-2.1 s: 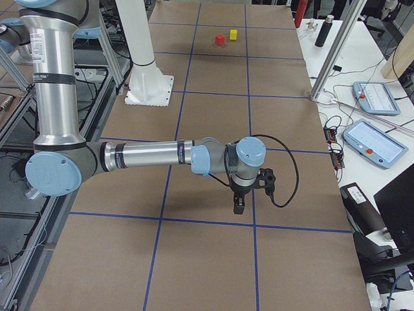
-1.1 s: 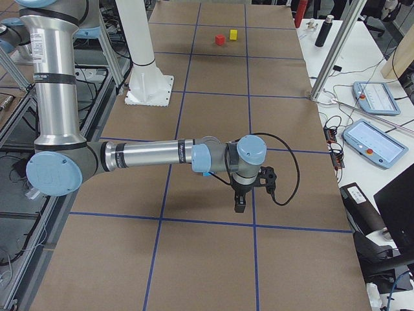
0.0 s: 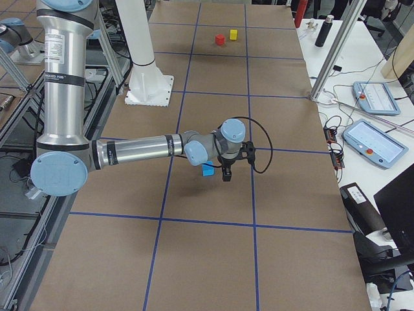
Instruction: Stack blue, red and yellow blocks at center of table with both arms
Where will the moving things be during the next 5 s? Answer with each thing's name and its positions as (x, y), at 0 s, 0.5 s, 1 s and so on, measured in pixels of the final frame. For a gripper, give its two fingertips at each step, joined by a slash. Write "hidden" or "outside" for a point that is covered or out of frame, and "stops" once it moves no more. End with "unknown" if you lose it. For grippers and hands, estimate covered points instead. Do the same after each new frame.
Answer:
blue block: (208, 169) (208, 169) (208, 169) (208, 168) (208, 167) (217, 147) (228, 112) (231, 95) (230, 92) stops
robot's right gripper: (222, 159)/(224, 178) (210, 153)/(211, 169) (206, 155)/(208, 171) (207, 159)/(209, 174) (207, 163)/(208, 172) (217, 143)/(217, 151) (229, 104)/(228, 111) (234, 85)/(232, 92) (231, 86)/(230, 92) stops

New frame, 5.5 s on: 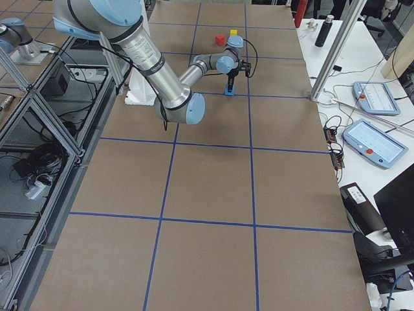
red block: (220, 40) (220, 40) (220, 40) (220, 40) (220, 40) (220, 40) (220, 40) (220, 40) (221, 40) (222, 41) (226, 52)
robot's left gripper: outside outside outside outside outside (227, 12)/(228, 17) (221, 28)/(226, 34) (218, 34)/(224, 40) (219, 37)/(223, 41) (221, 38)/(224, 41) (230, 47)/(233, 51)
robot's right gripper: (230, 86)/(229, 92) (230, 87)/(229, 92) (230, 87)/(229, 93) (230, 84)/(229, 93) (232, 79)/(231, 90) (231, 84)/(230, 96) (230, 98)/(229, 111) (230, 101)/(229, 114) (230, 102)/(229, 115) (230, 101)/(229, 114) (234, 109)/(233, 123)

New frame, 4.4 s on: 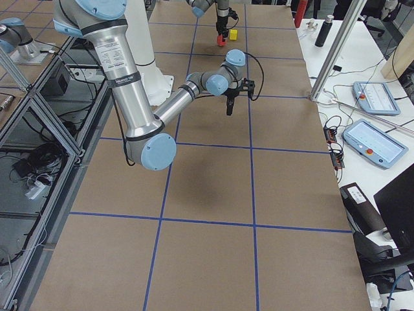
red block: (221, 41) (225, 50) (229, 62) (232, 74) (231, 77) (230, 81) (230, 84) stops
robot's left gripper: (220, 38)/(224, 41) (229, 46)/(232, 49) (231, 56)/(233, 61) (233, 71)/(233, 76) (234, 76)/(233, 82) (232, 78)/(232, 83) (230, 79)/(230, 85) stops
robot's right gripper: (230, 101)/(229, 115) (233, 106)/(232, 120) (236, 127)/(237, 142) (234, 138)/(236, 154) stops

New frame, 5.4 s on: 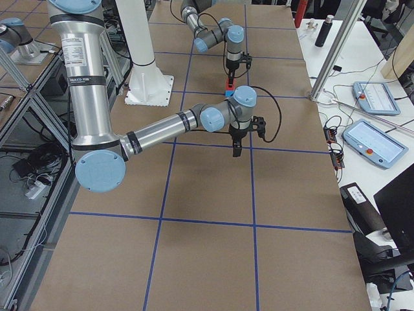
robot's left gripper: (231, 81)/(230, 87) (231, 81)/(230, 87) (231, 81)/(230, 87) (232, 78)/(230, 87) (234, 70)/(233, 79) (239, 45)/(236, 53) (247, 24)/(242, 32) (246, 20)/(242, 27) (241, 22)/(239, 29) (238, 24)/(237, 30) (234, 28)/(234, 34)

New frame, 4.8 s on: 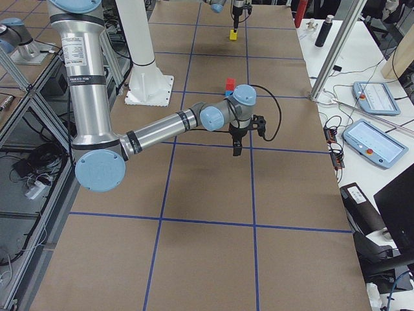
yellow block: (234, 34) (235, 35) (239, 38) (240, 43) (235, 56) (230, 68) (227, 76) (229, 76) stops
robot's left gripper: (235, 26)/(235, 32) (233, 31)/(233, 37) (234, 35)/(234, 38) (242, 42)/(242, 45) (235, 60)/(236, 64) (226, 70)/(226, 75) (226, 73)/(226, 78) (229, 72)/(229, 78) stops

